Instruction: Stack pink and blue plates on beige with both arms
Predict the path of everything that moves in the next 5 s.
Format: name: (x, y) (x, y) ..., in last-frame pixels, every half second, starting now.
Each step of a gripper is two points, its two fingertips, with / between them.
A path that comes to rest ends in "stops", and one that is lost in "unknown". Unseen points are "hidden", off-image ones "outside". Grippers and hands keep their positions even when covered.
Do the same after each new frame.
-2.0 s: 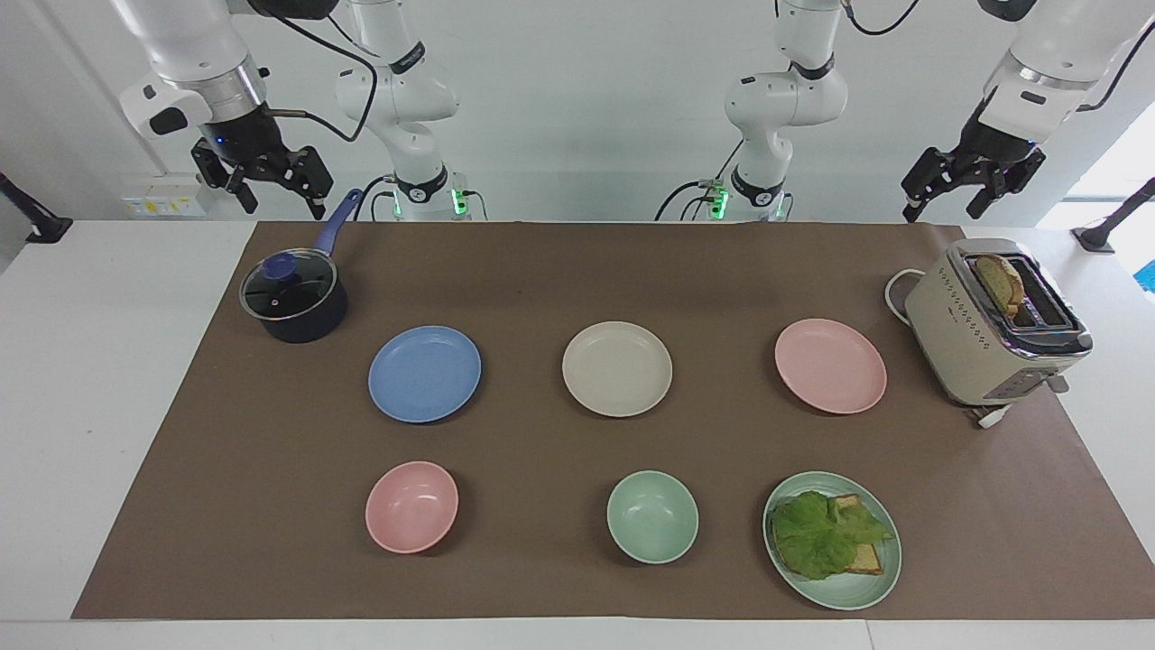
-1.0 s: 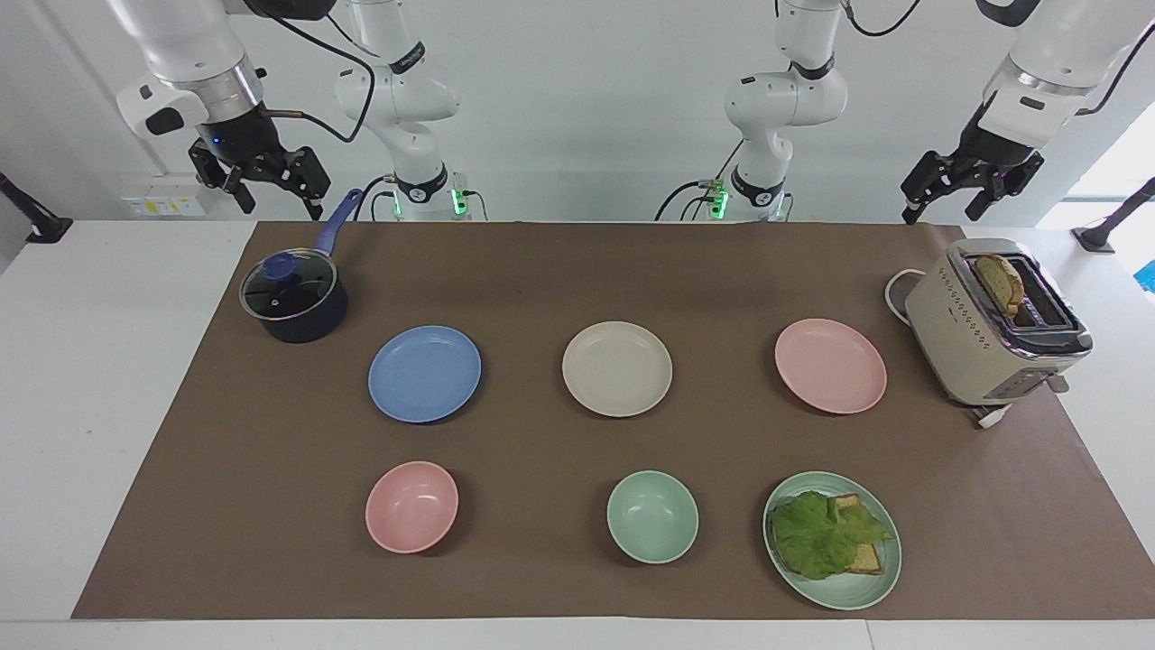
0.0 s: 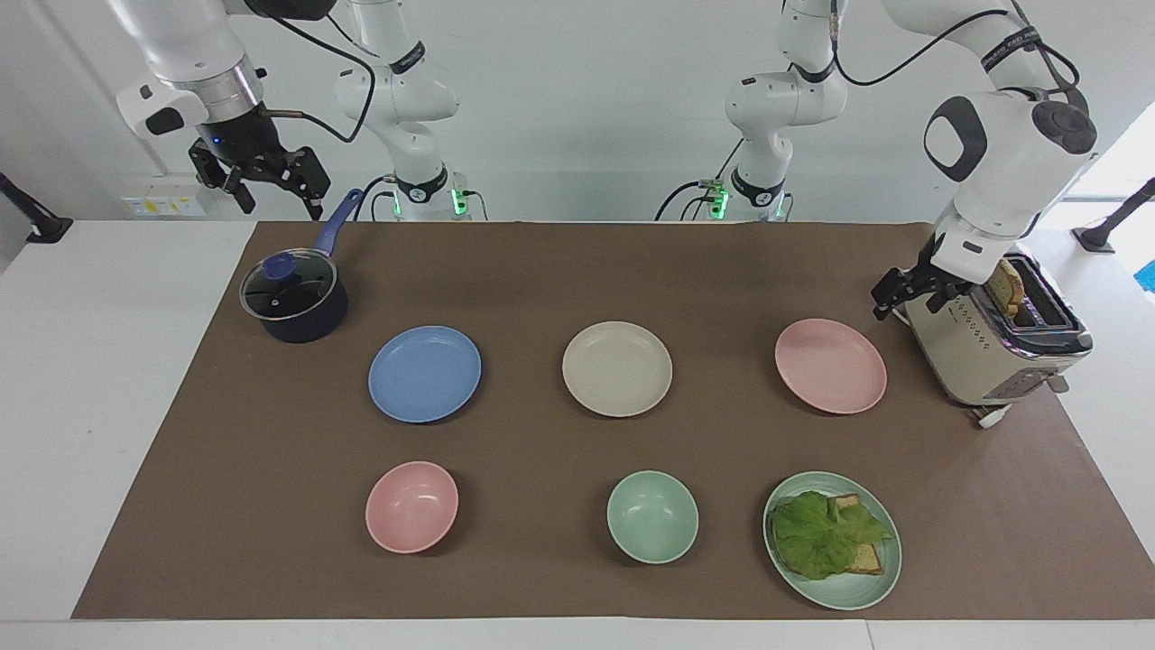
pink plate: (830, 365) (830, 365) (830, 365) (829, 365) (823, 366) (819, 358) (808, 337) (745, 324) (661, 333) (633, 350) (615, 361)
robot's left gripper: (882, 316)/(930, 308) (870, 345)/(914, 336) (851, 354)/(893, 345) (848, 355)/(889, 349) (864, 355)/(868, 355) (867, 344)/(869, 343) (863, 324)/(865, 324) (798, 312)/(800, 312) (712, 320)/(714, 320) (683, 338)/(685, 338) (667, 349)/(669, 349)

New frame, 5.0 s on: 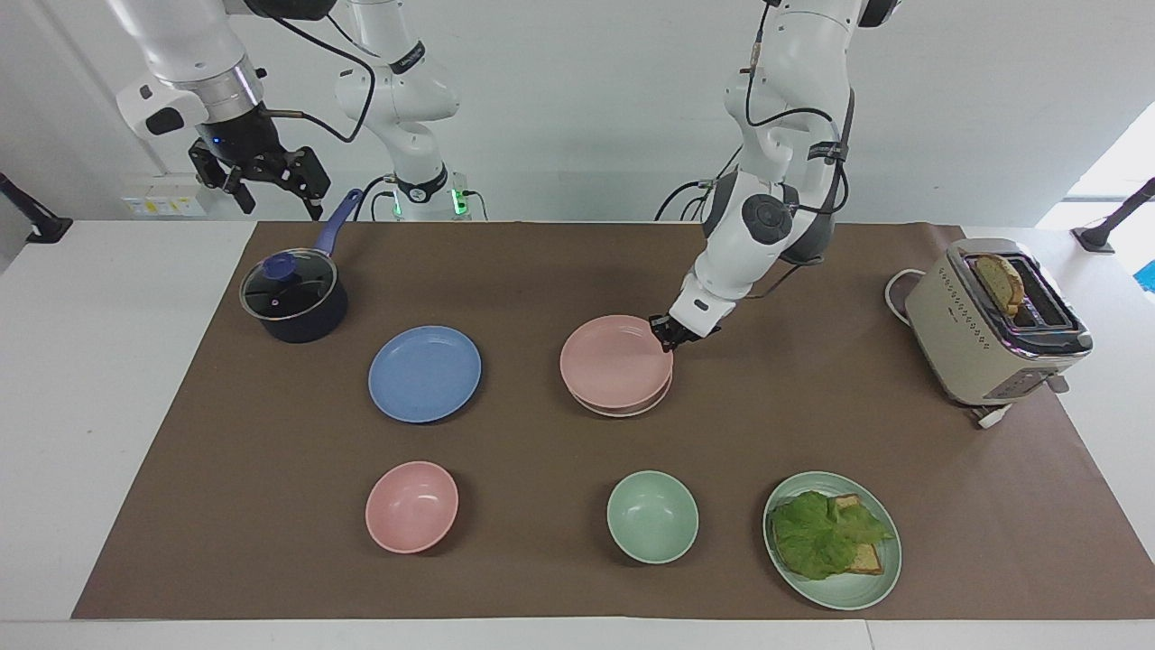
blue plate: (424, 374) (424, 374) (424, 374) (424, 374) (424, 374) (424, 374) (424, 374) (424, 374) (427, 370) (423, 357) (454, 337)
robot's left gripper: (667, 349)/(669, 349) (659, 351)/(675, 350) (667, 358)/(710, 353) (778, 364)/(825, 357) (851, 338)/(904, 330) (893, 289)/(951, 284) (898, 273)/(958, 270) stops
robot's right gripper: (252, 208)/(315, 215) (252, 208)/(315, 215) (252, 208)/(315, 215) (261, 228)/(322, 234) (294, 297)/(349, 303) (325, 346)/(375, 351) (357, 372)/(403, 375) (360, 376)/(393, 377) (374, 373)/(381, 373) (368, 355)/(371, 354) (391, 337)/(394, 336)

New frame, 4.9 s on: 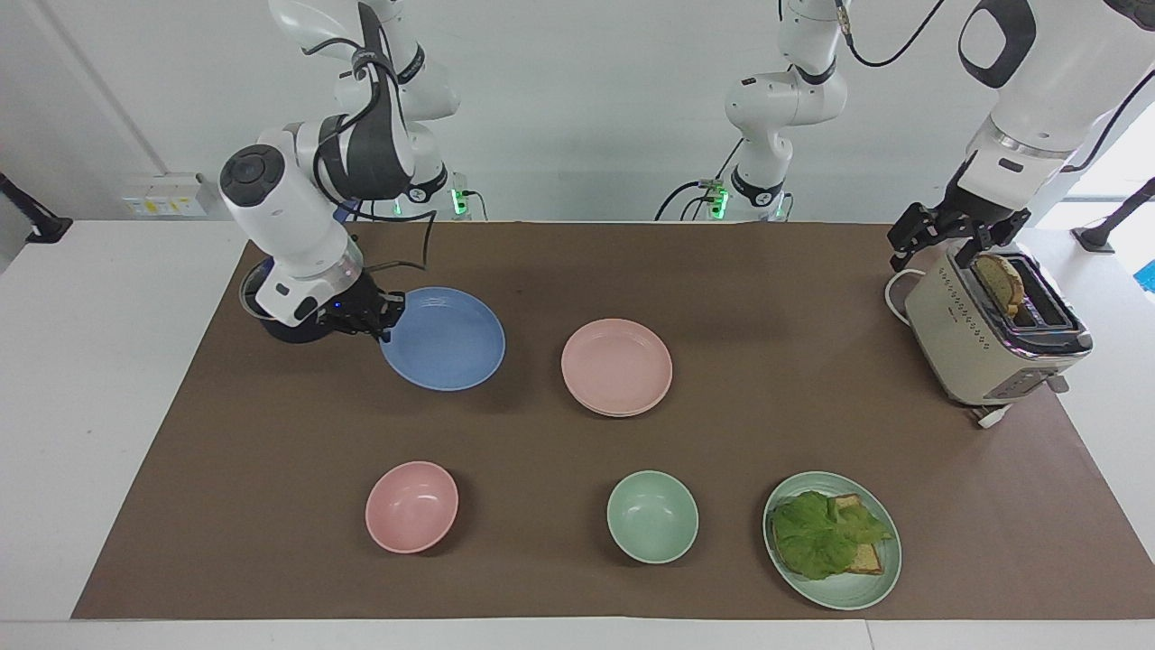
blue plate: (442, 338) (522, 336) (601, 346) (608, 355) (609, 359) stops
robot's right gripper: (380, 338)/(383, 337) (464, 336)/(468, 335) (544, 347)/(547, 347) (554, 356)/(557, 355) (557, 361)/(560, 361) (561, 362)/(564, 362) (539, 365)/(579, 357) (452, 377)/(507, 372) (363, 325)/(423, 328) (291, 258)/(352, 266) (265, 219)/(325, 231)

